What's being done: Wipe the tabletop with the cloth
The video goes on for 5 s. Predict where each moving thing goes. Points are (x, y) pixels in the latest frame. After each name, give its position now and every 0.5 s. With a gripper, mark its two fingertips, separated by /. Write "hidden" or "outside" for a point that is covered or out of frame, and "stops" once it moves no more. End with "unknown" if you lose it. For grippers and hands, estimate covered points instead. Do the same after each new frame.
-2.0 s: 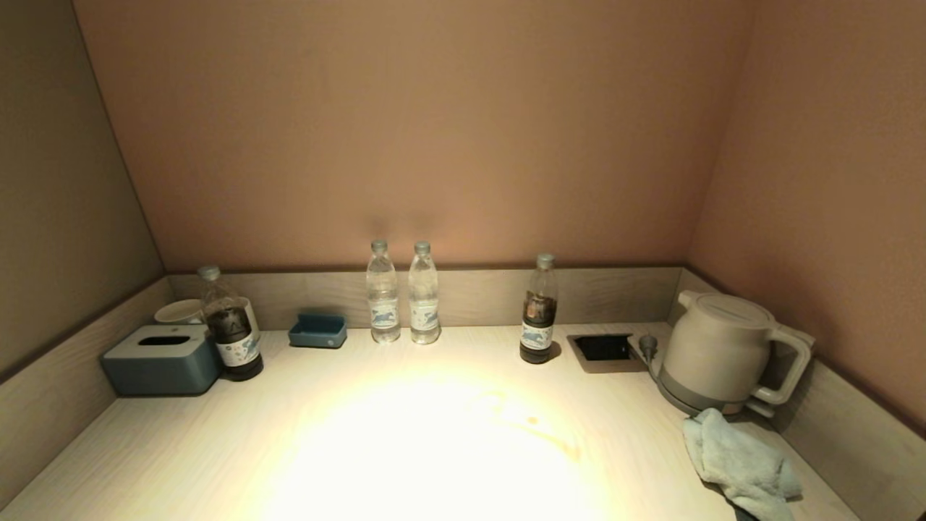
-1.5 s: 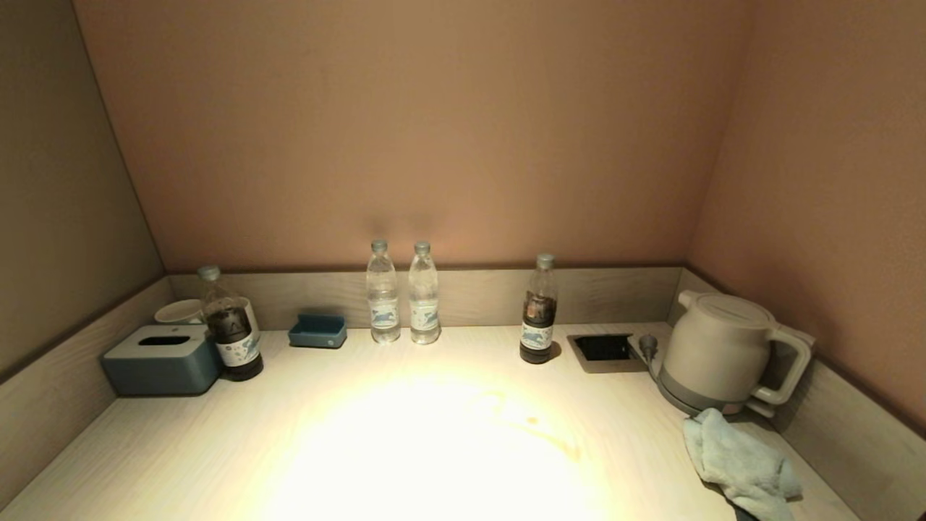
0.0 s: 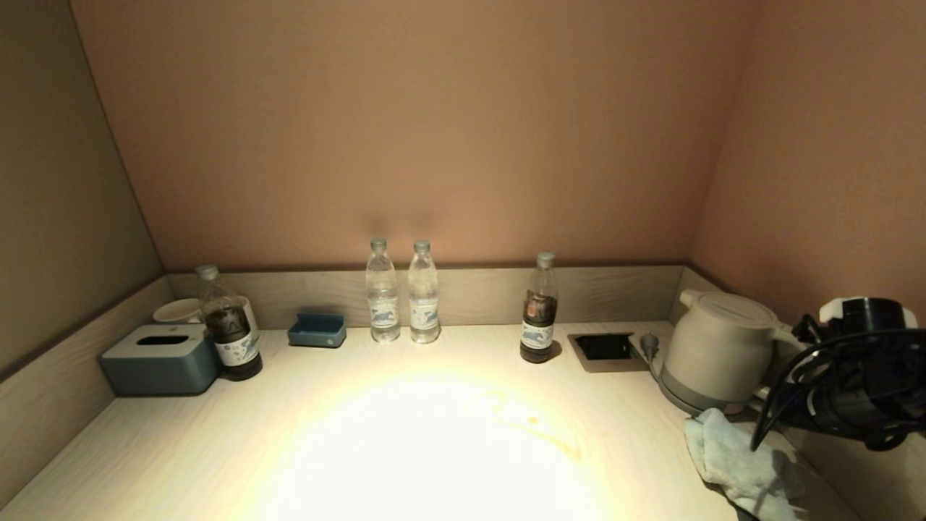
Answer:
light grey cloth: (742, 465) (742, 465) (742, 465) (742, 465) (742, 466) (744, 467) (721, 439) (678, 402) (653, 418) (636, 432) (635, 443)
robot's right gripper: (778, 406)/(779, 406) (762, 413)/(763, 413) (735, 413)/(755, 417) (707, 422)/(756, 431) (702, 436)/(750, 446) (724, 440)/(729, 441) (717, 407)/(721, 408) (648, 348)/(652, 348) (625, 378)/(629, 378) (615, 393)/(619, 394) (613, 403)/(617, 403)

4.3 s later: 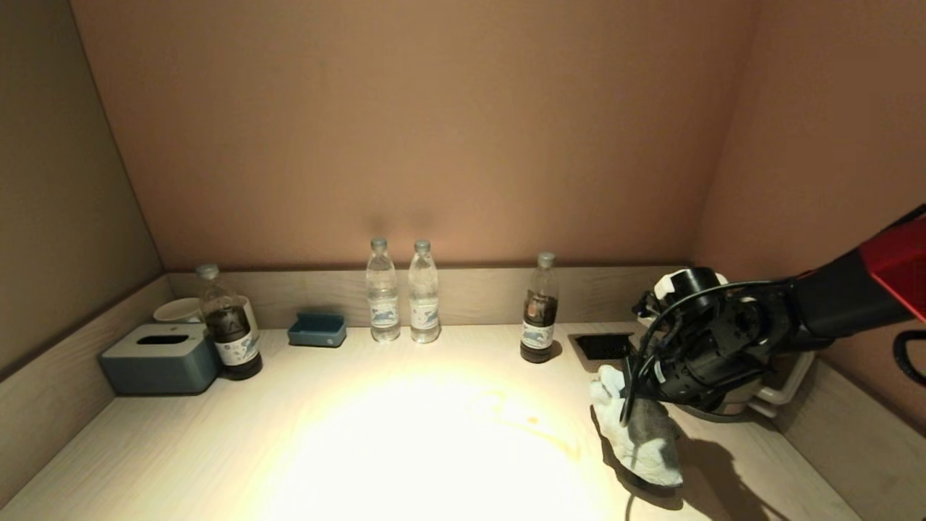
light grey cloth: (637, 428) (636, 439) (634, 448) (633, 453) (632, 458) (628, 463) (621, 468) (598, 461) (575, 453) (555, 441) (536, 427)
robot's right gripper: (617, 387)/(621, 387) (614, 400)/(618, 401) (613, 411)/(617, 412) (612, 425)/(616, 426) (611, 433)/(615, 433) (610, 437)/(614, 438) (593, 446)/(597, 447) (563, 445)/(568, 445) (539, 425)/(543, 425) (517, 408)/(521, 407) (499, 391)/(503, 391)

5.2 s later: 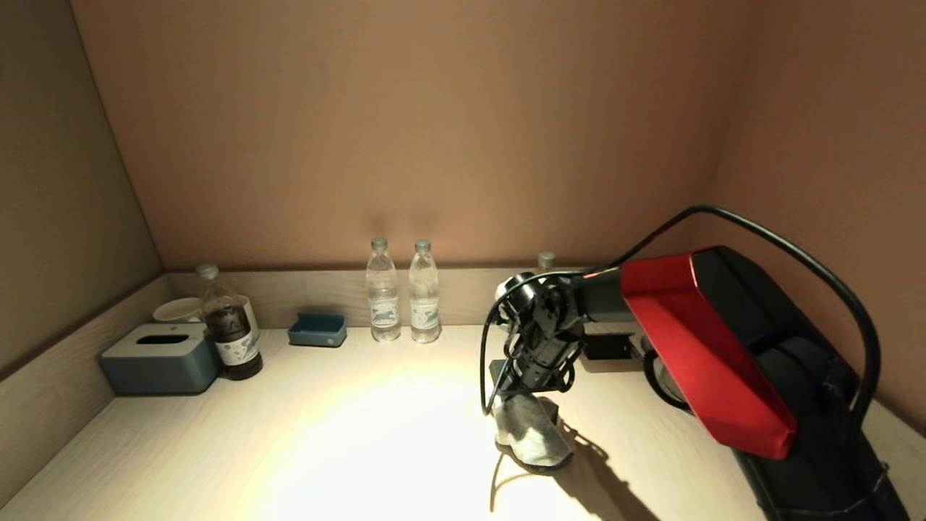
light grey cloth: (528, 421) (525, 428) (518, 431) (506, 435) (485, 447) (462, 464) (444, 480) (444, 481) (452, 473) (461, 465) (505, 448)
robot's right gripper: (497, 393)/(501, 393) (494, 405)/(498, 404) (482, 410)/(486, 409) (468, 418)/(472, 416) (441, 430)/(445, 428) (418, 444)/(422, 441) (394, 463)/(398, 460) (389, 466)/(393, 463) (395, 465)/(399, 462) (415, 448)/(419, 445) (466, 423)/(470, 421)

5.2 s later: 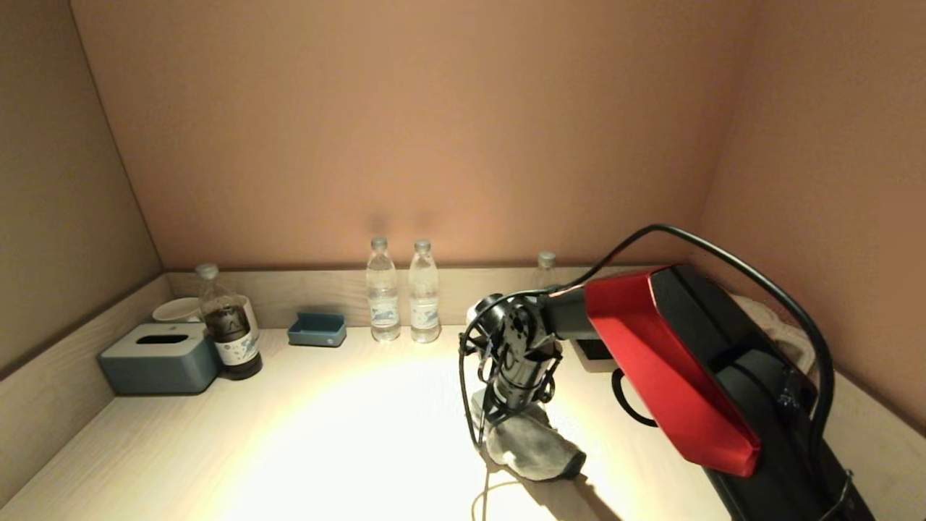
light grey cloth: (527, 440) (529, 427) (484, 433) (438, 439) (401, 440) (385, 441) (396, 449) (426, 443) (468, 428) (507, 413) (547, 416)
robot's right gripper: (486, 417)/(490, 415) (505, 401)/(508, 399) (454, 400)/(458, 398) (397, 406)/(401, 403) (354, 403)/(357, 400) (347, 400)/(350, 397) (375, 430)/(378, 427) (405, 427)/(408, 424) (454, 402)/(457, 400) (498, 383)/(501, 381) (537, 395)/(540, 393)

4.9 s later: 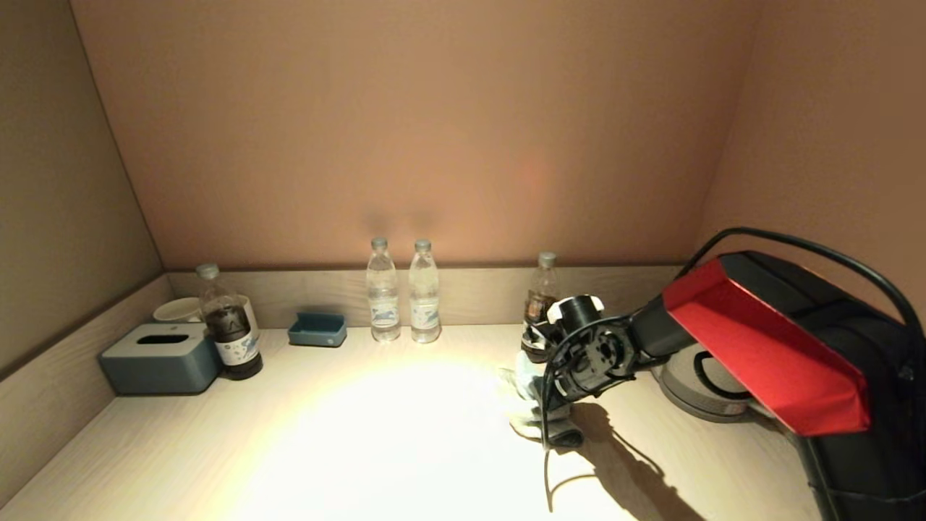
light grey cloth: (543, 411) (567, 447) (559, 475) (501, 461) (433, 452) (415, 478) (429, 503) (476, 492) (536, 450) (576, 430) (596, 418)
robot's right gripper: (533, 390)/(537, 389) (557, 428)/(560, 426) (525, 447)/(528, 444) (453, 422)/(456, 418) (394, 401)/(398, 398) (373, 454)/(377, 449) (417, 516)/(421, 511) (461, 494)/(464, 490) (530, 441)/(533, 438) (565, 422)/(568, 420) (590, 403)/(593, 401)

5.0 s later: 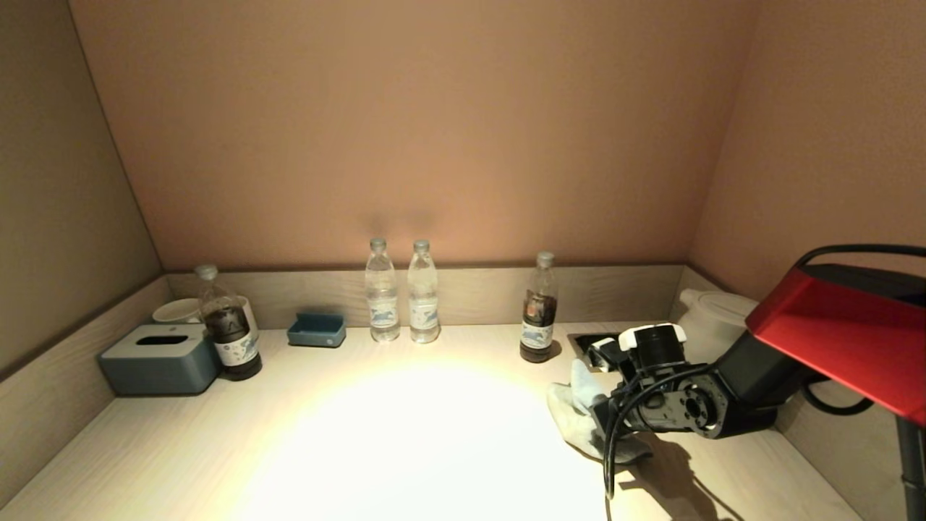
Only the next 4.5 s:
light grey cloth: (596, 418) (612, 419) (654, 427) (717, 426) (788, 423) (804, 457) (790, 462) (778, 466) stops
robot's right gripper: (590, 403)/(593, 401) (605, 399)/(608, 398) (634, 399)/(638, 398) (702, 385)/(707, 384) (785, 387)/(790, 386) (790, 419)/(795, 418) (773, 428)/(778, 428) (747, 432)/(787, 436) (762, 406)/(832, 410) (803, 380)/(852, 377)

